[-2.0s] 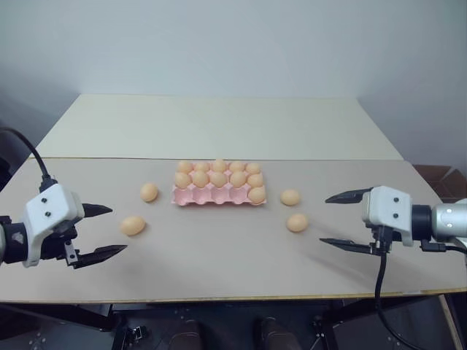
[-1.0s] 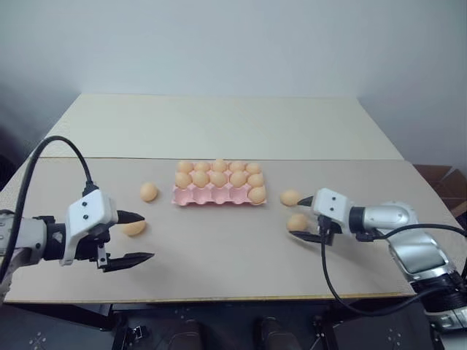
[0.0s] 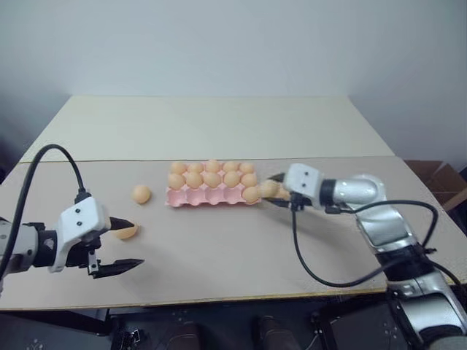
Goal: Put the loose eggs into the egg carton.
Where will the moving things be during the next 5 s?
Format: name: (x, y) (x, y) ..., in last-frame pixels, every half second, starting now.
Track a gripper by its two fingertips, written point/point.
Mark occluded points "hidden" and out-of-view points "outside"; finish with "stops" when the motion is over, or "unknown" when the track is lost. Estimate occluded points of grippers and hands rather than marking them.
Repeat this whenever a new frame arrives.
brown egg: (269, 189) (240, 191) (236, 192) stops
brown egg: (285, 195) hidden hidden (285, 195) (286, 195) (286, 195) (273, 176) (223, 180) (212, 186) (213, 190) (214, 192)
left gripper: (135, 225)/(144, 260) (130, 230)/(139, 266) (134, 226)/(143, 262) (140, 223)/(149, 259) (142, 221)/(151, 256) (144, 219)/(153, 254) (141, 221)/(149, 256) (137, 225)/(146, 259) (121, 226)/(135, 257) (98, 227)/(119, 252) (79, 230)/(106, 250)
right gripper: (266, 179)/(262, 198) (241, 178)/(234, 202) (257, 169)/(249, 197) (295, 177)/(288, 206) (295, 182)/(288, 206) (285, 184)/(278, 203) (271, 167)/(266, 183) (221, 170)/(217, 188) (225, 182)/(221, 203) (251, 193)/(248, 223) (274, 203)/(271, 241)

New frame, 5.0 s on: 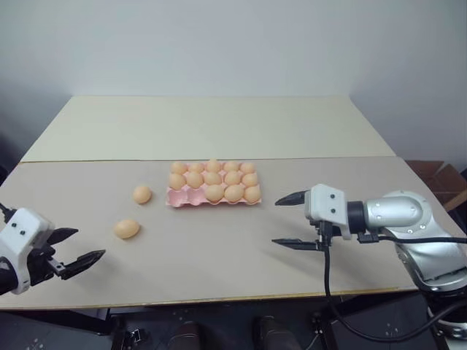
brown egg: (126, 229) (129, 228) (129, 227) (161, 205) (193, 183) (201, 192) stops
left gripper: (79, 230)/(106, 250) (111, 222)/(133, 240) (137, 217)/(152, 230) (168, 195)/(181, 207) (199, 174)/(209, 184) (199, 169)/(215, 190) (117, 186)/(140, 209) (88, 193)/(117, 213) (115, 184)/(140, 199) (133, 184)/(153, 194) (147, 183)/(165, 191)
right gripper: (274, 203)/(271, 241) (279, 200)/(272, 236) (283, 198)/(273, 232) (281, 195)/(269, 229) (278, 193)/(265, 225) (282, 192)/(268, 223) (282, 193)/(267, 225) (275, 194)/(263, 227) (277, 194)/(265, 227) stops

